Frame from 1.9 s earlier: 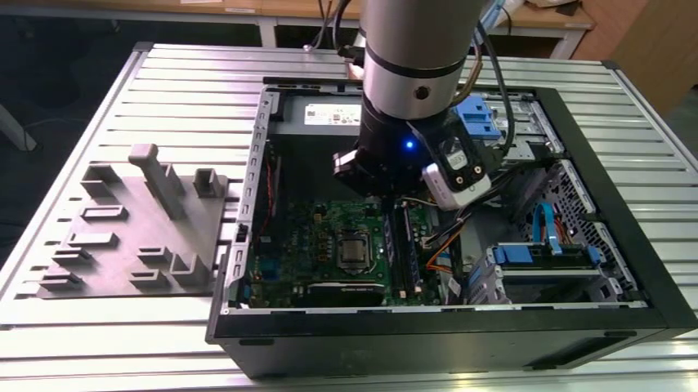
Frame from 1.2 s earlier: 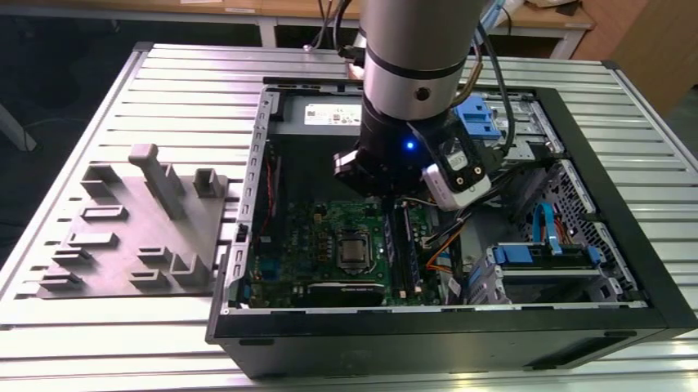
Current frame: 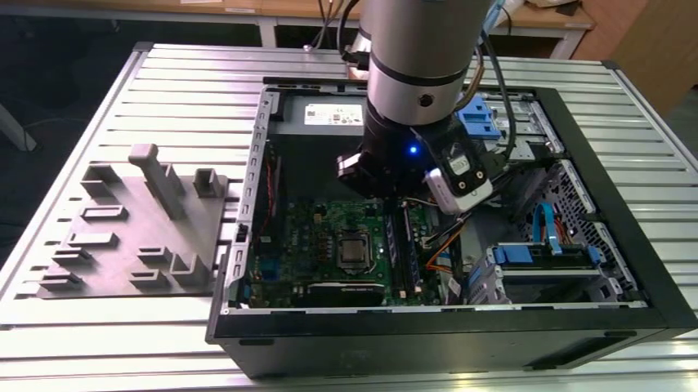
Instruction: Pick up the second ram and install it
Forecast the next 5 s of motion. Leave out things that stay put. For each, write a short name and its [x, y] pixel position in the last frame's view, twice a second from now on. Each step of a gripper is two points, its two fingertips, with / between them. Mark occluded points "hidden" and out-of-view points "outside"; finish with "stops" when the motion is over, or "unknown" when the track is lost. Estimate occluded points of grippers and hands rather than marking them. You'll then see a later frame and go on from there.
RAM stick: [392, 221] [392, 223] [391, 224] [390, 225] [390, 225] [391, 227] [392, 228] [393, 231] [395, 233] stops
gripper: [390, 208]/[390, 208] [389, 209]/[389, 209] [389, 211]/[389, 211] [389, 212]/[389, 212] [389, 213]/[389, 213] [389, 214]/[389, 214] [392, 216]/[392, 216] [392, 219]/[392, 219] [393, 221]/[393, 221] [396, 223]/[396, 223] [399, 224]/[399, 224]

